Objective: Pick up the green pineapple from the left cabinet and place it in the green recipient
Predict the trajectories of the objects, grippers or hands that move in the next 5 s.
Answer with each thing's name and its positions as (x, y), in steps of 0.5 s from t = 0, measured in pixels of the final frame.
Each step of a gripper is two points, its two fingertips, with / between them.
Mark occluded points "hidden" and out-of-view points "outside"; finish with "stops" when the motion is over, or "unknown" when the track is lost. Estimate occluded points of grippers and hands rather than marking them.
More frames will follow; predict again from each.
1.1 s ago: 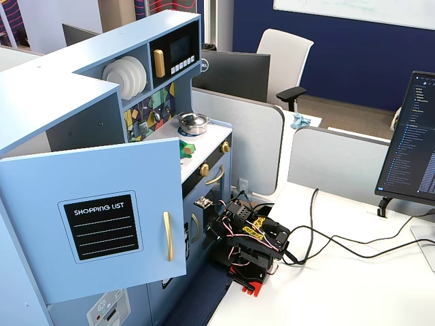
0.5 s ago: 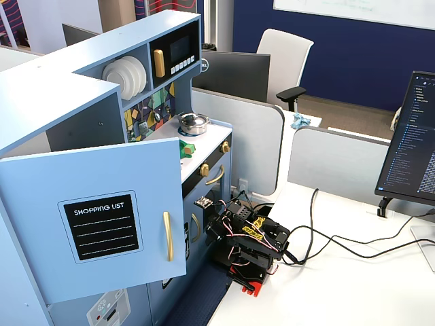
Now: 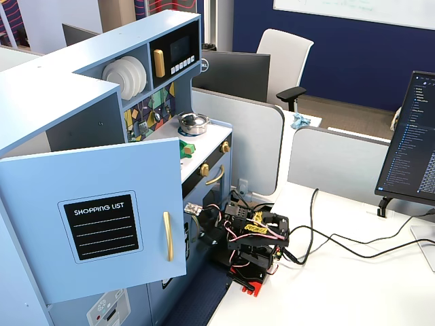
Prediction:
black robot gripper: (196, 251)/(192, 243) (162, 232)/(161, 219) (143, 223)/(145, 207) (130, 224)/(133, 207) (119, 228)/(122, 211) (111, 233)/(114, 217) (107, 235)/(109, 221) (104, 234)/(106, 224) (123, 222)/(125, 212) (160, 202)/(163, 192) (171, 161)/(177, 151)

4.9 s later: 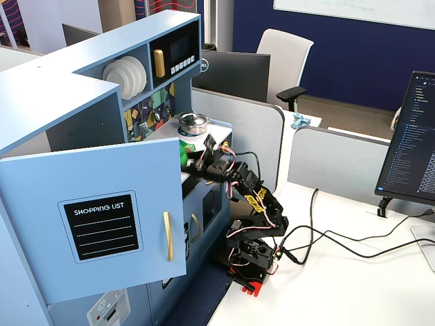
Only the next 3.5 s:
black robot gripper: (175, 163)/(181, 152) (156, 155)/(162, 144) (138, 147)/(144, 136) (145, 164)/(150, 155) (169, 197)/(173, 191) (194, 231)/(196, 228) (203, 245)/(205, 243) (203, 245)/(205, 243)

